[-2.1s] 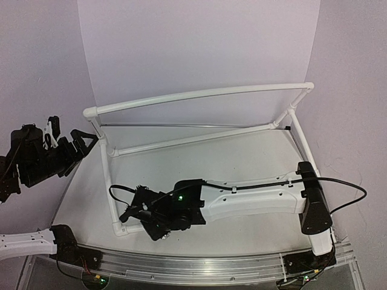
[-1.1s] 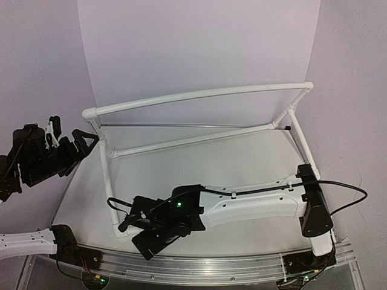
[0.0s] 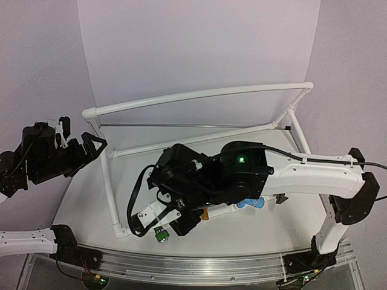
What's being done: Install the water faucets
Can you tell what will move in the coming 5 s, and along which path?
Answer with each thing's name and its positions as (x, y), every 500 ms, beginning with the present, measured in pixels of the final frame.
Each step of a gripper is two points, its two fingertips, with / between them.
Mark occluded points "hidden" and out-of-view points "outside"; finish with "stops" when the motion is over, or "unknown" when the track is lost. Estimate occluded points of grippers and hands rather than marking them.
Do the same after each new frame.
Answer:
right gripper: (187, 224)/(184, 227) (186, 228)/(182, 228) (176, 231)/(172, 231) (171, 234)/(167, 234) (169, 235)/(166, 235) (166, 234)/(162, 234) (164, 234)/(161, 234) (163, 238)/(159, 237) (159, 239)/(156, 238) (156, 239)/(153, 238) (154, 240)/(151, 238)

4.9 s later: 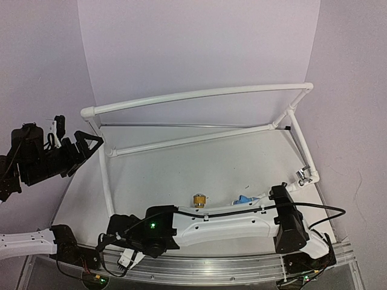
right gripper: (154, 239)/(151, 238) (157, 240)/(154, 239) (157, 236)/(154, 234) (158, 234)/(155, 232) (161, 233)/(158, 230) (156, 244)/(155, 241) (146, 247)/(145, 244) (141, 236)/(140, 233) (141, 227)/(140, 224) stops

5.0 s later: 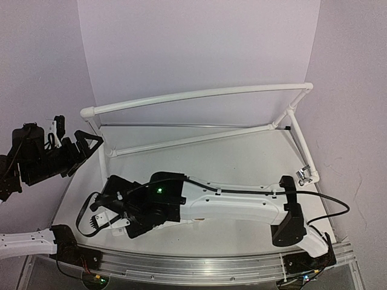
left gripper: (103, 139)/(102, 142) (103, 140)/(103, 143) (102, 139)/(100, 142) (100, 138)/(99, 141) (100, 138)/(99, 141) (99, 138)/(98, 141) (99, 139)/(98, 142) (99, 140)/(98, 143) (100, 142)/(99, 145) (105, 164)/(104, 167) (107, 180)/(107, 183)
right gripper: (143, 226)/(141, 224) (166, 236)/(163, 234) (163, 226)/(159, 226) (157, 213)/(153, 213) (156, 214)/(152, 214) (156, 214)/(152, 214) (155, 216)/(152, 216) (156, 219)/(153, 219) (155, 223)/(152, 223) (164, 228)/(160, 228) (178, 238)/(175, 237)

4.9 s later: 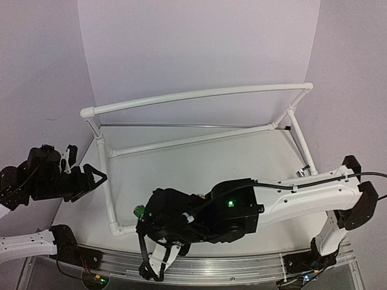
left gripper: (107, 176)/(106, 179) (112, 204)/(111, 207) (127, 213)/(126, 216) (132, 215)/(131, 218) (135, 216)/(134, 219) (137, 215)/(136, 218) (141, 210)/(140, 213) (144, 208)/(143, 211) (147, 205)/(146, 208) (145, 199)/(144, 202) (139, 191)/(138, 194)
right gripper: (178, 243)/(175, 242) (178, 209)/(178, 206) (180, 210)/(179, 207) (178, 223)/(176, 220) (175, 226)/(174, 223) (171, 228)/(170, 225) (168, 232)/(167, 229) (161, 235)/(160, 232) (154, 237)/(153, 234) (152, 237)/(151, 234) (161, 234)/(160, 231)

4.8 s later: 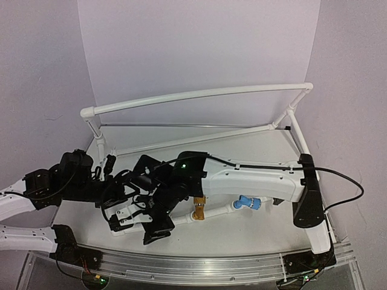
left gripper: (140, 191)/(139, 194) (138, 191)/(137, 194) (136, 191)/(135, 194) (134, 201)/(133, 205) (128, 205)/(127, 209) (124, 204)/(123, 207) (119, 202)/(118, 205) (114, 201)/(114, 204) (113, 200)/(112, 203) (111, 198)/(111, 201) (111, 195)/(110, 199)
right gripper: (157, 239)/(156, 236) (169, 225)/(168, 222) (181, 212)/(180, 209) (186, 221)/(185, 218) (181, 236)/(180, 233) (168, 247)/(167, 244) (150, 247)/(150, 244) (143, 234)/(143, 231) (147, 223)/(147, 220) (159, 218)/(160, 215) (171, 229)/(170, 226)

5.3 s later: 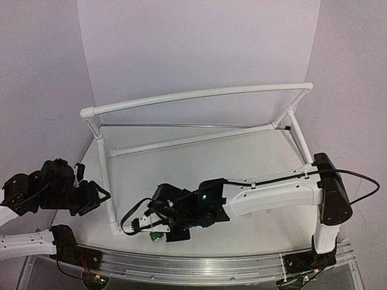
green faucet: (154, 229) hidden hidden hidden (154, 222) hidden hidden hidden (144, 219) stops
left gripper: (111, 194)/(110, 198) (110, 195)/(109, 198) (110, 195)/(109, 198) (109, 195)/(109, 198) (109, 195)/(109, 198) (109, 194)/(109, 197) (109, 194)/(108, 197) (109, 194)/(109, 198) (116, 203)/(116, 206) (130, 219)/(128, 222) (135, 225)/(134, 229)
right gripper: (177, 236)/(176, 233) (158, 251)/(157, 248) (149, 235)/(149, 232) (158, 230)/(158, 227) (171, 231)/(171, 228) (168, 238)/(168, 235) (154, 240)/(154, 237) (149, 233)/(148, 230) (158, 219)/(158, 216) (168, 208)/(168, 205) (167, 219)/(167, 216)

